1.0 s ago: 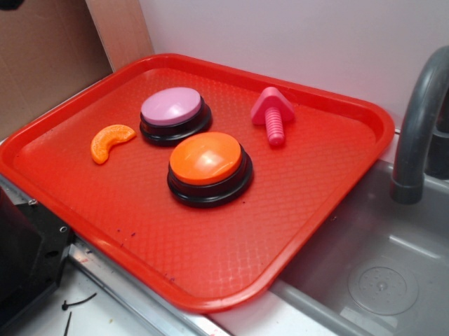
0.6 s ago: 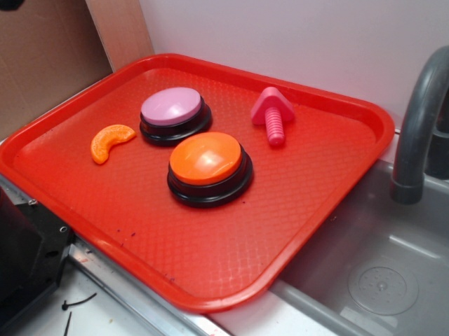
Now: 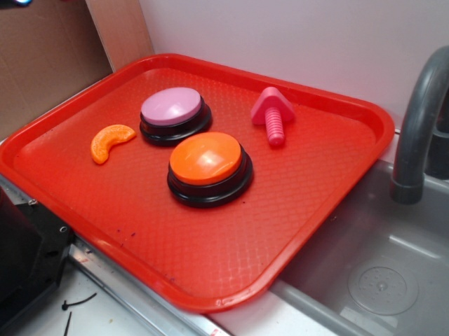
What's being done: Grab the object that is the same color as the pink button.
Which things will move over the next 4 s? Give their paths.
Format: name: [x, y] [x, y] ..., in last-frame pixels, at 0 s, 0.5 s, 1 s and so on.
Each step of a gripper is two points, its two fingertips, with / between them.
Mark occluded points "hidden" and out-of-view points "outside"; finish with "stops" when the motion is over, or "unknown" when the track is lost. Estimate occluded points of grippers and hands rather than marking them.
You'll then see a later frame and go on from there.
pink toy bolt: [273, 113] [273, 113] [273, 113] [273, 113] [274, 113] [276, 114] [265, 84] [242, 25] hidden
robot's right gripper: [33, 3]/outside [141, 37]/[203, 12] [226, 84]/[283, 64] [258, 115]/[314, 101] [267, 146]/[317, 137] [279, 150]/[307, 146] [259, 114]/[288, 113] [204, 20]/[229, 21] outside

